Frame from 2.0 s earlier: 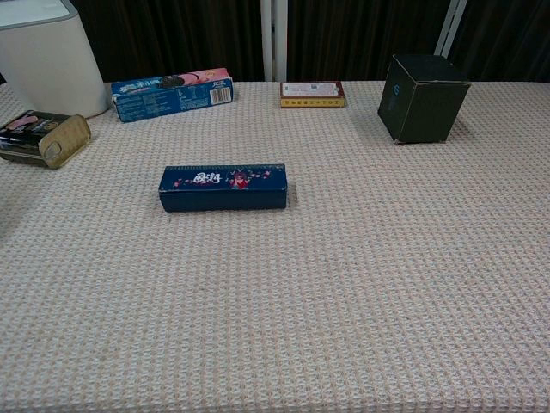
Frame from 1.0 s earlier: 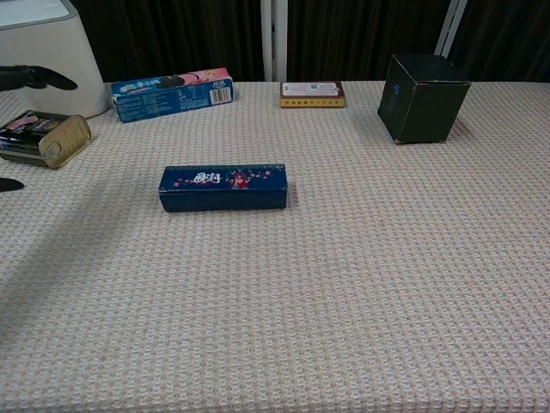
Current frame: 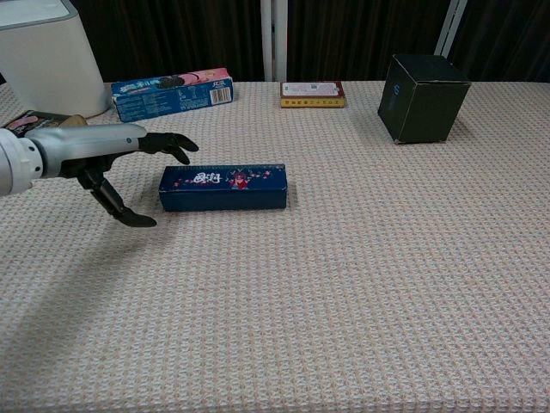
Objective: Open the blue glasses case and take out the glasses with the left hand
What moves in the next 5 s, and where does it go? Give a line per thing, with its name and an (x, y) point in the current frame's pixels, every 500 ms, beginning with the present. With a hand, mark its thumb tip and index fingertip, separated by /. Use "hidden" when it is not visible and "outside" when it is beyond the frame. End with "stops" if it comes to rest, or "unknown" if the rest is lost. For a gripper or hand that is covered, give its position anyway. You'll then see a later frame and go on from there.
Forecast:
blue glasses case: (223, 188) (223, 188) (224, 189) (224, 189) (224, 189) (224, 189) (224, 188) (224, 188) (224, 187) (230, 181) (234, 175)
left hand: (156, 224)/(188, 163) (156, 228)/(180, 171) (167, 209)/(193, 143) (182, 204)/(201, 160) (193, 202)/(207, 165) (194, 198)/(205, 167) (193, 196)/(199, 169) (193, 193)/(194, 169) (195, 188)/(192, 169) (201, 175)/(197, 162) (204, 161)/(199, 156)

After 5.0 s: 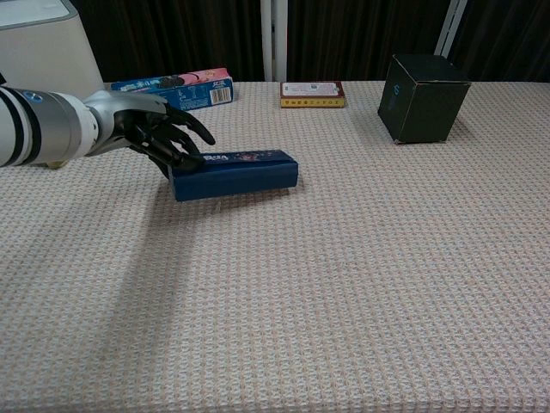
blue glasses case: (234, 175) (230, 182) (224, 182) (223, 173) (223, 176) (223, 176) (224, 175) (216, 169) (205, 165) (191, 162) (170, 162)
left hand: (204, 161)/(199, 156) (197, 161)/(195, 156) (191, 158)/(194, 146) (202, 142)/(208, 107) (218, 160)/(254, 117) (220, 210)/(258, 179) (232, 215)/(266, 188) (237, 200)/(267, 173) (248, 178)/(260, 161) (234, 157)/(246, 140) (215, 136)/(213, 128)

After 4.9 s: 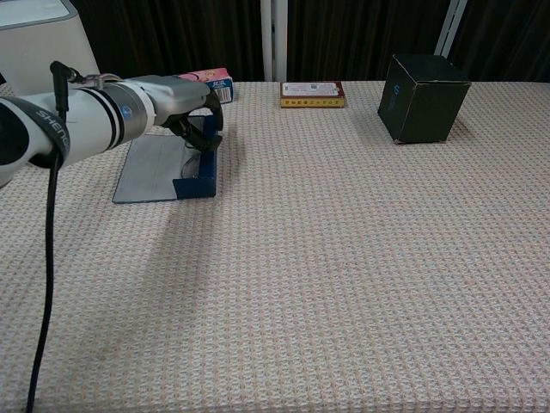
blue glasses case: (173, 161) (161, 169) (150, 181) (147, 194) (146, 205) (147, 210) (148, 210) (148, 210) (148, 210) (148, 209) (154, 205)
thin-framed glasses: (193, 157) (177, 153) (164, 163) (154, 174) (147, 183) (145, 186) (145, 187) (145, 187) (145, 187) (146, 185) (151, 180)
left hand: (221, 138)/(220, 129) (190, 131)/(187, 126) (173, 132)/(165, 130) (156, 145)/(148, 137) (145, 153)/(138, 143) (146, 156)/(154, 135) (147, 177)/(157, 158) (163, 167)/(156, 160) (162, 170)/(154, 164) (156, 172)/(154, 164) (158, 166)/(157, 158)

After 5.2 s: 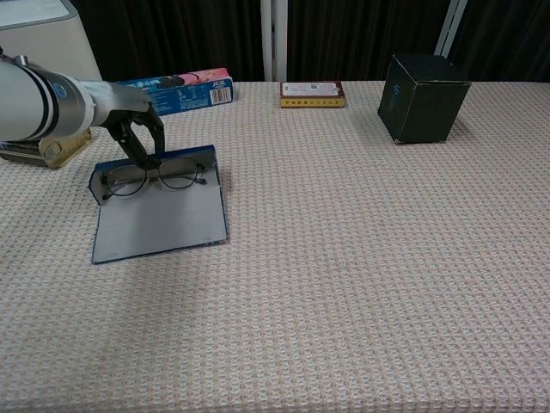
blue glasses case: (158, 202) (164, 182) (162, 181) (160, 182) stops
thin-framed glasses: (154, 177) (163, 156) (156, 187) (143, 206) (143, 204) (143, 204) (143, 204) (143, 202) (140, 208) (143, 217) (160, 254)
left hand: (161, 163)/(160, 155) (169, 142)/(170, 133) (167, 143)/(169, 134) (166, 145)/(168, 136) (162, 155)/(180, 90) (141, 184)/(159, 150) (128, 209)/(143, 177) (139, 214)/(147, 189) (142, 217)/(138, 208) (146, 224)/(136, 219) (159, 262)/(149, 257)

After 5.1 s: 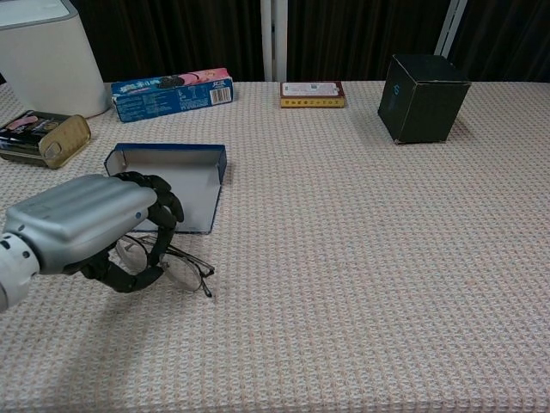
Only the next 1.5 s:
thin-framed glasses: (163, 262) (193, 254) stops
left hand: (162, 269)/(151, 264) (170, 281)/(218, 175) (131, 200)/(172, 83) outside

